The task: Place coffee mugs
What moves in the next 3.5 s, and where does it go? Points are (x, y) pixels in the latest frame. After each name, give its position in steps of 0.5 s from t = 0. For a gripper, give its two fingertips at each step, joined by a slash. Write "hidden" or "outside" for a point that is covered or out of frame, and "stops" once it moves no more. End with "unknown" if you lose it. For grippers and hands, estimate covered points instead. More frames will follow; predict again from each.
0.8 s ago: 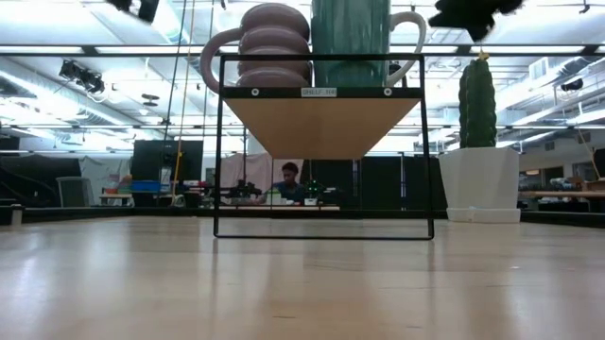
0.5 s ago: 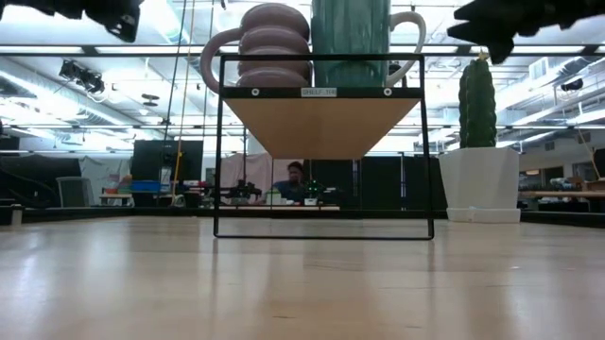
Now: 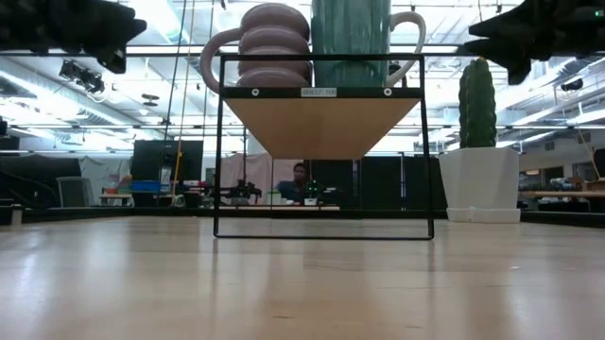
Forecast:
left gripper: (147, 25)/(134, 11) (132, 33)/(115, 18) stops
right gripper: (463, 46)/(468, 30) (463, 76)/(467, 59) stops

